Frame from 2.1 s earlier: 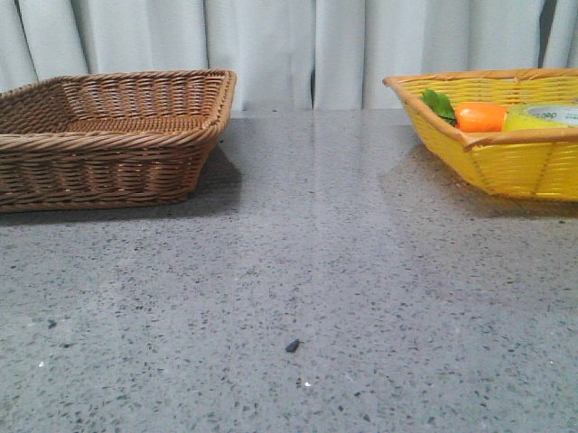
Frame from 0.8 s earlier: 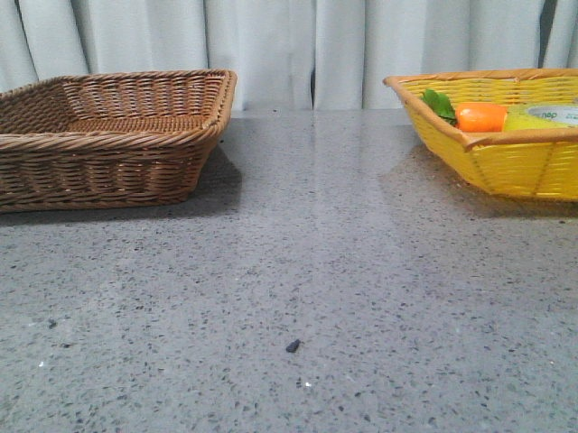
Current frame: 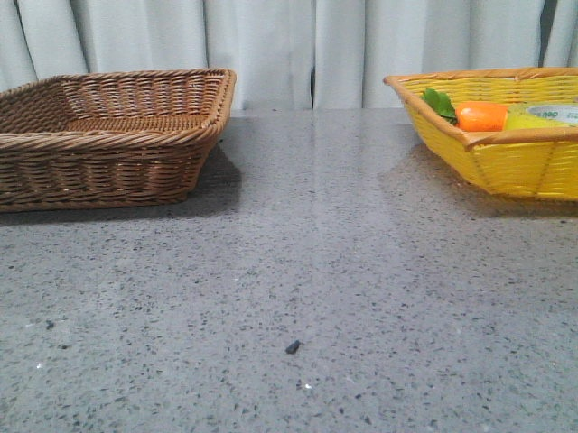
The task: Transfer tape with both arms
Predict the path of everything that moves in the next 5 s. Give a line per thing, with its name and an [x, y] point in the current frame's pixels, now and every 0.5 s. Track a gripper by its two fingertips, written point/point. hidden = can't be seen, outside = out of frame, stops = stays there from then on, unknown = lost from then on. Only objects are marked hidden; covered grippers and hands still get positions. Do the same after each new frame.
yellow tape roll: [560, 139] [560, 139] [560, 139] [560, 139] [501, 134] [404, 127] [323, 127] [310, 149] [310, 149] [310, 149] [288, 130]
left gripper: outside outside outside outside outside outside outside outside [304, 49]/[371, 16] [322, 97]/[369, 79] [340, 144]/[367, 142]
right gripper: outside outside outside [510, 142]/[562, 137] [450, 134]/[495, 130] [349, 122]/[384, 118] [268, 113]/[294, 108] outside outside outside outside

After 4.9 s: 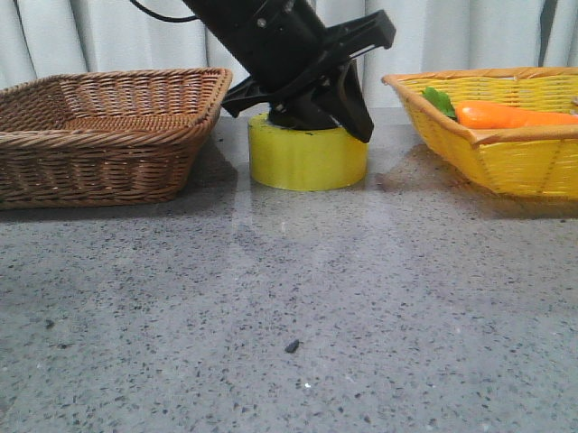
yellow tape roll: [310, 149] [200, 56] [105, 49] [117, 121] [120, 125] stops
left gripper: [340, 144]/[367, 142] outside [120, 64]/[144, 60] [111, 51]/[154, 42] outside outside outside outside outside outside outside

